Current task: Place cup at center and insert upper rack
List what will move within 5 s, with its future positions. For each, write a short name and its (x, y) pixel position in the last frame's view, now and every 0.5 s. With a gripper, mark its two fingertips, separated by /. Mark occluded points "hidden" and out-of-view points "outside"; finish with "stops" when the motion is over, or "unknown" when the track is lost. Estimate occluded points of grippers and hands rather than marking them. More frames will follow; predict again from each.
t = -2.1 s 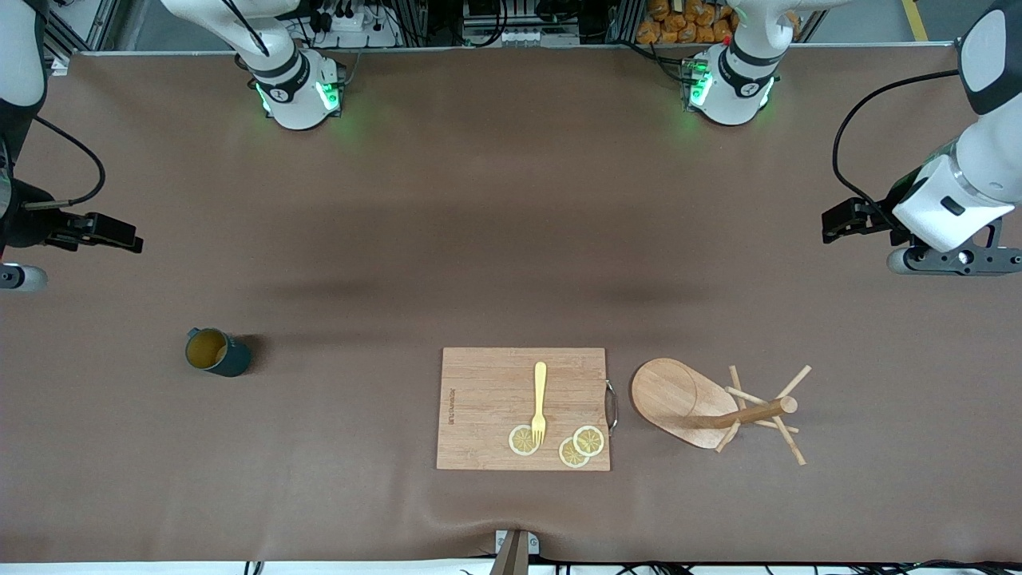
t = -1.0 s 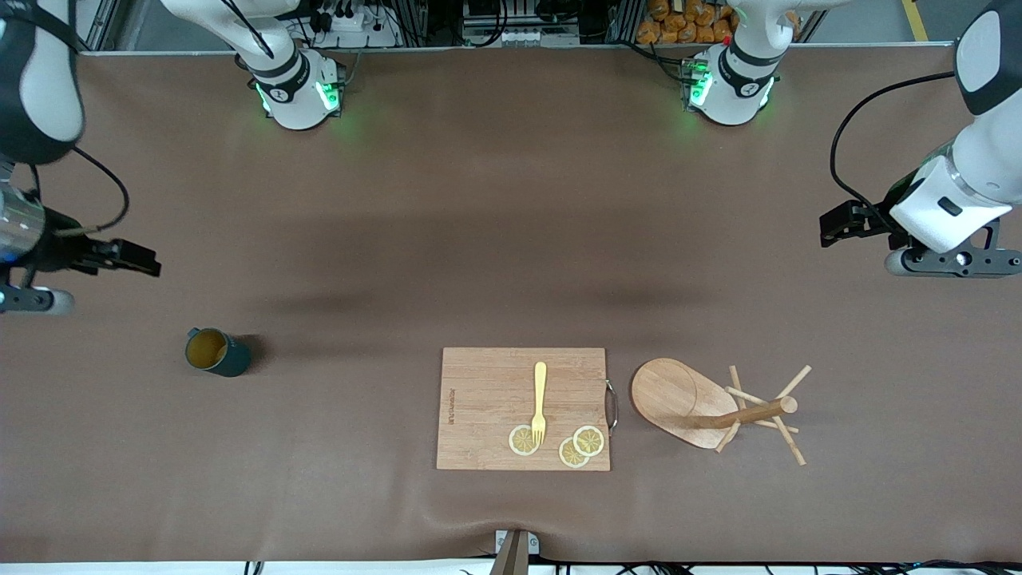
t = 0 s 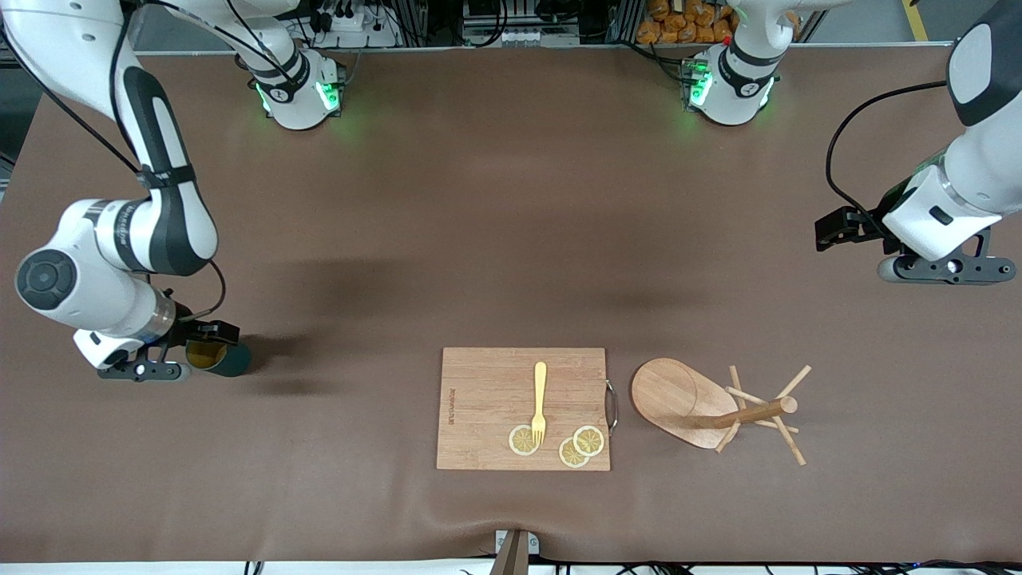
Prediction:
dark teal cup: (217, 351) (217, 351) (217, 351) (217, 351) (220, 353) (234, 357) (321, 342) (426, 296) (495, 240) (514, 213) (516, 215)
robot's right gripper: (185, 340)/(232, 341) (206, 346)/(251, 346) (212, 352)/(257, 352) (217, 351)/(260, 350) (233, 351)/(241, 350) (240, 353)/(242, 353) (331, 335)/(333, 334) (433, 285)/(434, 284) (504, 227)/(505, 226) (537, 179)/(538, 178) (537, 185)/(538, 184)

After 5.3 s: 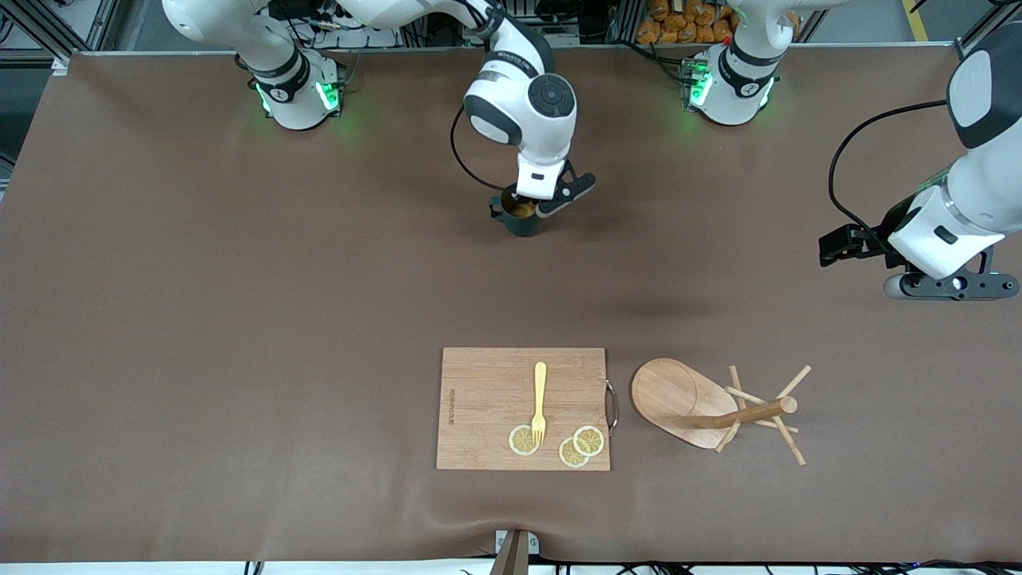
robot's left gripper: (824, 262)/(884, 263) (823, 264)/(884, 262) (814, 266)/(872, 259) (807, 266)/(865, 258) (774, 266)/(828, 248) (670, 256)/(712, 221) (599, 250)/(629, 205) (535, 224)/(561, 181) (491, 202)/(519, 166) (467, 197)/(495, 165) (471, 208)/(496, 177)
robot's right gripper: (534, 199)/(535, 198) (533, 207)/(535, 206) (527, 216)/(544, 206) (482, 226)/(525, 208) (339, 186)/(397, 174) (142, 186)/(211, 174) (23, 186)/(93, 179) (39, 197)/(98, 189) (51, 208)/(114, 199) (50, 209)/(114, 200) (57, 214)/(120, 205)

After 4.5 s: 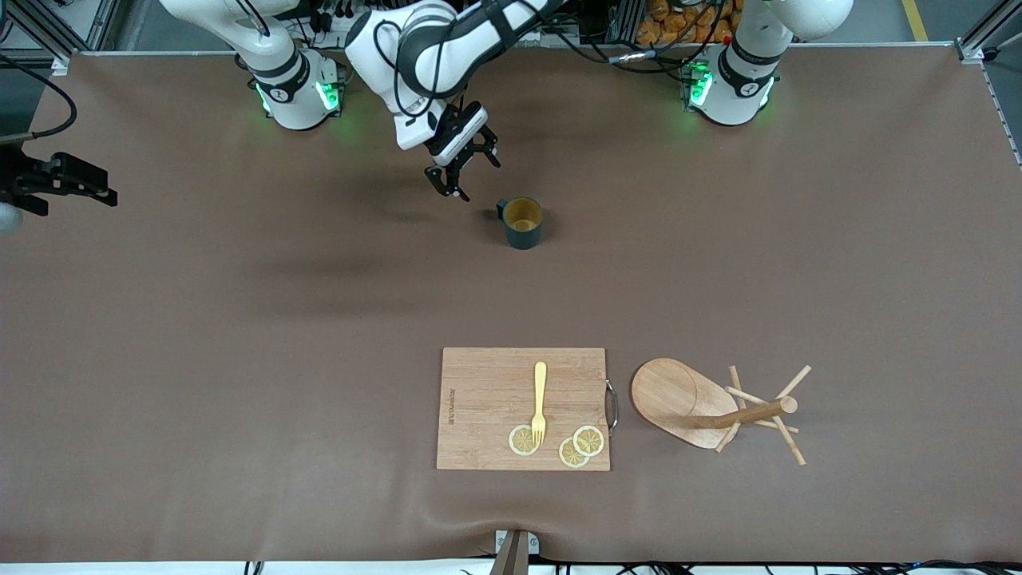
dark teal cup: (521, 222) (521, 222) (521, 222) (521, 222) (519, 222) (513, 221) (506, 228) (509, 247) (541, 278) (593, 316) (629, 342)
robot's left gripper: (467, 197)/(495, 165) (471, 207)/(496, 176) (482, 220)/(505, 189) (490, 226)/(509, 200) (499, 218)/(505, 210) (498, 217)/(503, 210) (480, 215)/(485, 208) (483, 241)/(490, 233) (509, 265)/(516, 257) (568, 295)/(576, 286) (623, 329)/(628, 318)
robot's right gripper: (50, 209)/(114, 200) (57, 213)/(120, 204) (60, 214)/(122, 205) (61, 215)/(123, 206) (64, 217)/(126, 208) (65, 218)/(127, 208) (65, 219)/(127, 209) (77, 224)/(140, 215) (79, 224)/(143, 215) (79, 220)/(142, 218) (97, 221)/(157, 216)

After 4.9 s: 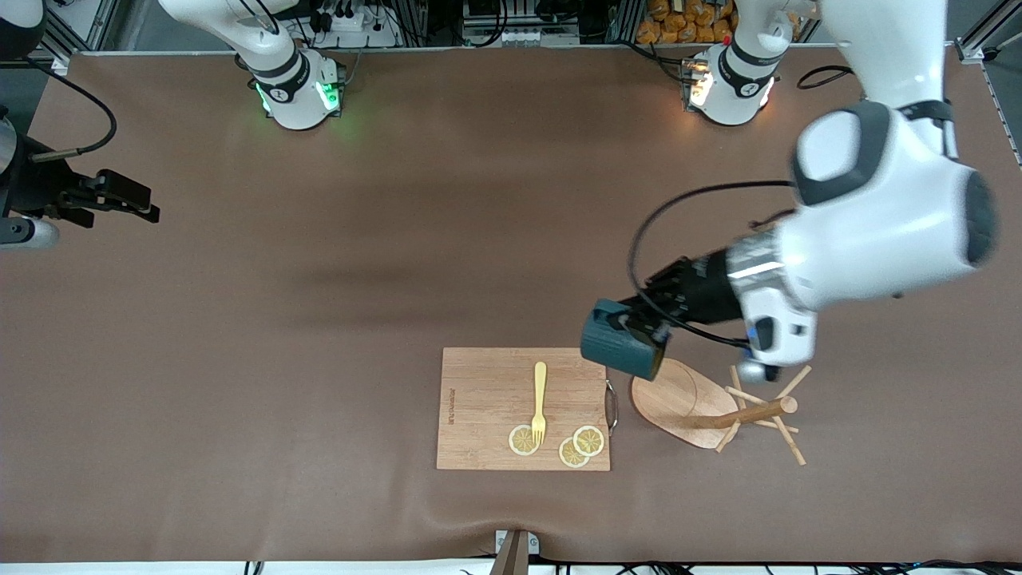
dark teal cup: (624, 339) (651, 359) (676, 377) (689, 364) (701, 371) (716, 377) (730, 383) (735, 390) stops
robot's left gripper: (607, 321)/(613, 310) (682, 363)/(682, 350) (688, 367)/(687, 353) (702, 354)/(703, 342) (716, 364)/(716, 352) (730, 370)/(730, 358) (744, 375)/(742, 363) (752, 378)/(751, 366) (759, 391)/(752, 356) (772, 398)/(763, 346) (779, 361)/(795, 326)

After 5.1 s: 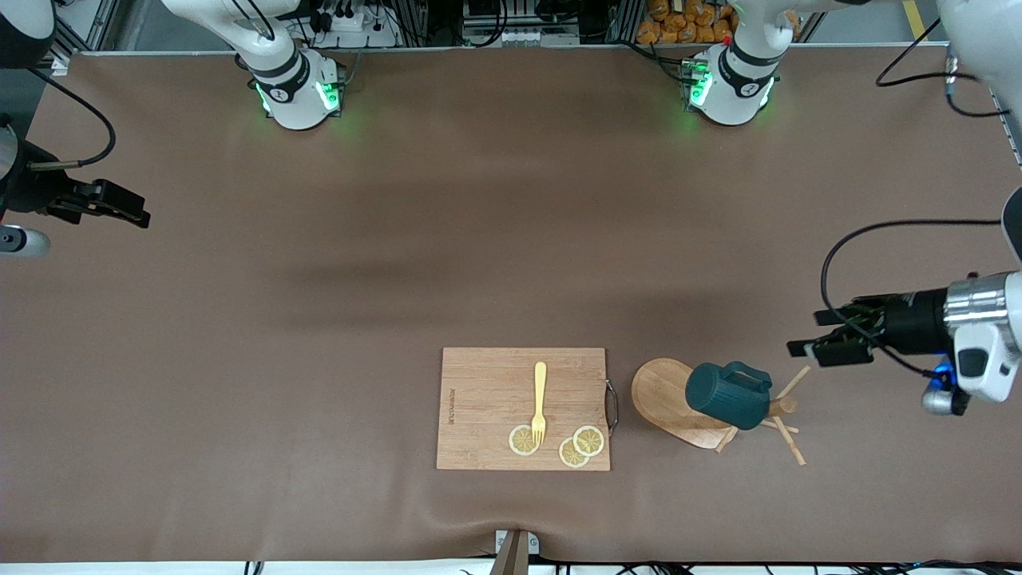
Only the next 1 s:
robot's left gripper: (793, 348)/(819, 320) (846, 292)/(905, 280) (897, 240)/(962, 231)

